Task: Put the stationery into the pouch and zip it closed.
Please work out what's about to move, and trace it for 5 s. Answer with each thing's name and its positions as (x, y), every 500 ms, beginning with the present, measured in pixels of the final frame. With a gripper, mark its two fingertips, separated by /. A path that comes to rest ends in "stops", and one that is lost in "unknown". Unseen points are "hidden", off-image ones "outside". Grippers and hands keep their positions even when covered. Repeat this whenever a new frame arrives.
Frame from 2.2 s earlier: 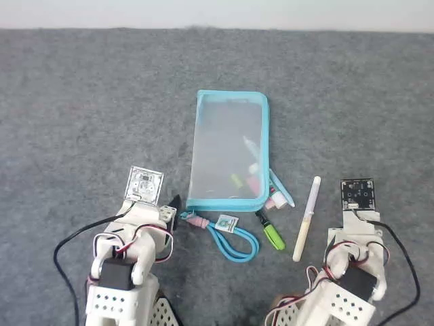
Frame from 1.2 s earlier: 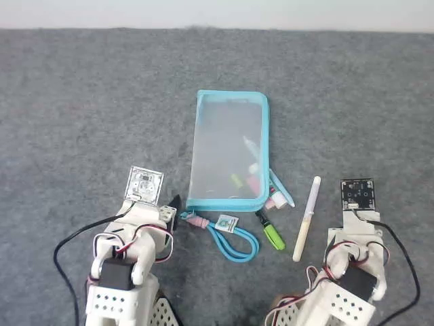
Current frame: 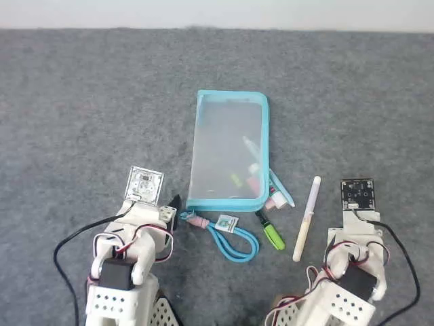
translucent blue-edged zipper pouch: (229, 150) (229, 150) (229, 150) (229, 150) (229, 150) (229, 150) (229, 150) (228, 148) (227, 147) (225, 142) (232, 130)
left gripper: (178, 195)/(152, 190) (178, 195)/(152, 190) (178, 195)/(152, 190) (178, 195)/(152, 190) (178, 195)/(152, 190) (178, 195)/(152, 190) (131, 195)/(117, 194) (97, 193)/(88, 195) stops
right gripper: (344, 207)/(354, 206) (344, 207)/(354, 206) (344, 207)/(354, 206) (344, 207)/(354, 206) (344, 207)/(354, 206) (323, 202)/(332, 199) (240, 205)/(250, 192) (207, 221)/(218, 202) (198, 228)/(208, 208) (201, 219)/(209, 205) (227, 199)/(234, 192)

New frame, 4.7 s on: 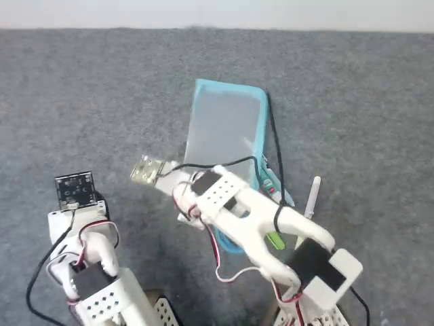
translucent blue-edged zipper pouch: (224, 139) (237, 124) (237, 123) (238, 122) (238, 123) (240, 122) (241, 129) (240, 130) (239, 131) (237, 131) (233, 129)
green and black highlighter: (258, 212) (264, 209) hidden (268, 207) (268, 207) hidden hidden hidden hidden hidden hidden
light blue pen: (270, 172) hidden hidden (277, 167) stops
left gripper: (94, 192)/(87, 194) (94, 192)/(87, 194) (94, 192)/(87, 194) (94, 192)/(87, 194) (94, 192)/(87, 194) (99, 194)/(89, 195) (139, 179)/(120, 175) (185, 183)/(158, 170) (212, 187)/(183, 168) (212, 188)/(189, 173) (207, 181)/(178, 166)
right gripper: (205, 211)/(212, 202) (242, 192)/(249, 185) (227, 192)/(238, 180) (217, 200)/(229, 186) (221, 199)/(227, 191) (227, 190)/(232, 184) (233, 190)/(238, 184) (232, 189)/(237, 184) (229, 192)/(234, 186) (223, 200)/(229, 194) (233, 203)/(238, 197)

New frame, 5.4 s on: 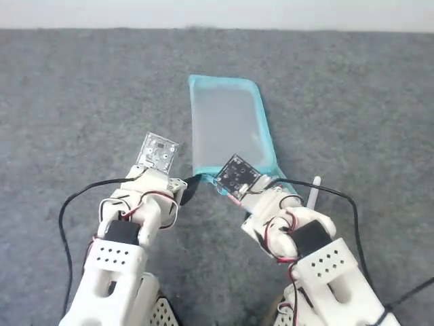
translucent blue-edged zipper pouch: (231, 128) (227, 128) (226, 128) (226, 128) (227, 128) (223, 132) (221, 135) (222, 138) (223, 137) (221, 134) (227, 130)
left gripper: (202, 175)/(169, 161) (195, 171)/(162, 159) (195, 170)/(161, 159) (196, 170)/(162, 159) (196, 170)/(162, 159) (196, 170)/(162, 159) (178, 162)/(139, 155) (159, 153)/(115, 151) (158, 152)/(114, 152) (156, 153)/(113, 152) (160, 154)/(116, 151)
right gripper: (240, 206)/(245, 200) (271, 199)/(276, 194) (281, 202)/(289, 191) (241, 204)/(252, 189) (219, 204)/(231, 188) (215, 206)/(226, 193) (206, 209)/(217, 195) (198, 212)/(210, 196) (203, 216)/(213, 202) (205, 211)/(212, 203) (217, 197)/(224, 191)

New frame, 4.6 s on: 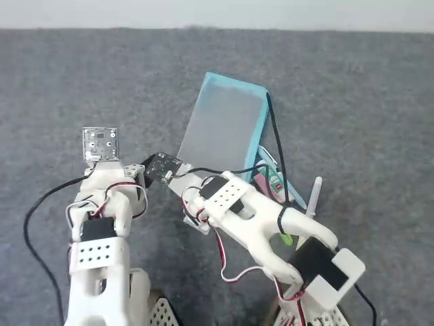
translucent blue-edged zipper pouch: (221, 134) (229, 129) (242, 128) (247, 131) (245, 138) (243, 139) (240, 137) (241, 135) (272, 147) (256, 139) (253, 140)
left gripper: (156, 153)/(113, 152) (161, 154)/(117, 151) (180, 164)/(138, 153) (206, 182)/(170, 161) (218, 185)/(182, 166) (219, 188)/(192, 170) (206, 178)/(175, 161) (209, 174)/(172, 161) (204, 170)/(168, 160) (205, 175)/(170, 162) (209, 181)/(175, 166)
right gripper: (205, 210)/(212, 203) (220, 194)/(227, 188) (232, 187)/(238, 181) (235, 188)/(241, 183) (232, 200)/(238, 195) (228, 201)/(234, 196) (235, 209)/(241, 203) (252, 203)/(258, 198) (275, 201)/(281, 196) (241, 190)/(247, 184) (235, 190)/(241, 184)

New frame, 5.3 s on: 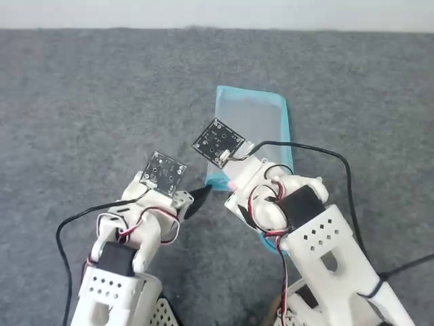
translucent blue-edged zipper pouch: (251, 140) (255, 148) (260, 157) (265, 161) (218, 140) (209, 133) (207, 135) stops
left gripper: (212, 185)/(178, 168) (206, 182)/(175, 159) (201, 179)/(172, 150) (203, 171)/(179, 151) (165, 147)/(158, 143) (160, 154)/(155, 150) (160, 161)/(154, 157) stops
right gripper: (231, 190)/(237, 184) (223, 202)/(229, 196) (215, 215)/(220, 209) (216, 216)/(221, 209) (229, 198)/(235, 192) (263, 187)/(269, 181) (264, 188)/(273, 181) (270, 194)/(288, 182) (288, 202)/(310, 193) (296, 208)/(313, 203) (302, 214)/(312, 213)

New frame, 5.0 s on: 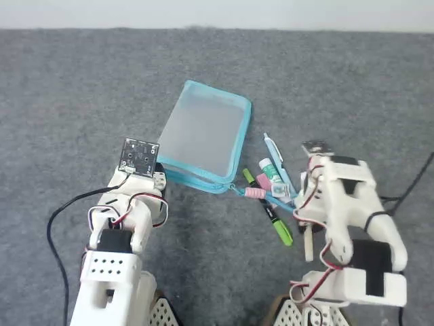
translucent blue-edged zipper pouch: (204, 137) (204, 136) (201, 135) (207, 130) (208, 128) (215, 128) (209, 126) (205, 126) (174, 124) stops
white and cream pen: (307, 217) (339, 188) (264, 190) (236, 218) (239, 193) (234, 170) (228, 152) (215, 136) (179, 131) (183, 130) (186, 128)
left gripper: (158, 162)/(152, 158) (157, 161)/(151, 158) (153, 160)/(147, 158) (166, 159)/(160, 157) (170, 159)/(164, 156) (186, 160)/(180, 158) (186, 160)/(180, 157) (172, 158)/(166, 156) (138, 155)/(132, 155) stops
right gripper: (302, 214)/(312, 213) (334, 187)/(343, 187) (258, 186)/(265, 181) (230, 217)/(235, 210) (234, 192)/(240, 186) (229, 170)/(235, 163) (224, 157)/(235, 148) (236, 155)/(253, 144) (275, 189)/(292, 180) (275, 183)/(292, 175) (275, 177)/(292, 170)

